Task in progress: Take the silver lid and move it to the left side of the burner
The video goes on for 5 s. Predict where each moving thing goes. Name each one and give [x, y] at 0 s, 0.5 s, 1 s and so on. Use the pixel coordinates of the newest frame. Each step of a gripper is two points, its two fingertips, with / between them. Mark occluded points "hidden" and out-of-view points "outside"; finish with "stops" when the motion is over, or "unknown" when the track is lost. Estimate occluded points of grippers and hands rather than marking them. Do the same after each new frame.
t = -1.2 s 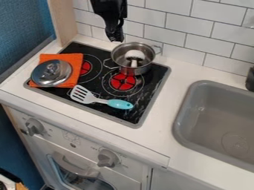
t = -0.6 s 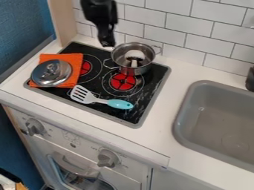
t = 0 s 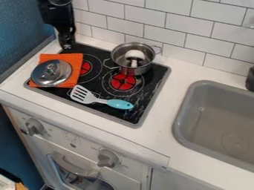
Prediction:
silver lid: [51, 73] [51, 73] [51, 73] [51, 72] [52, 71] [60, 48] [109, 44] [149, 62] [161, 85] [151, 90] [145, 91]
black robot gripper: [68, 50]/[73, 44] [50, 65]/[56, 57] [47, 75]/[54, 65] [49, 78]/[55, 69] [51, 76]/[55, 70] [59, 56]/[63, 50] [108, 53]/[112, 47] [147, 73]/[150, 67] [159, 96]/[162, 89] [149, 100]/[153, 91] [142, 101]/[148, 88]

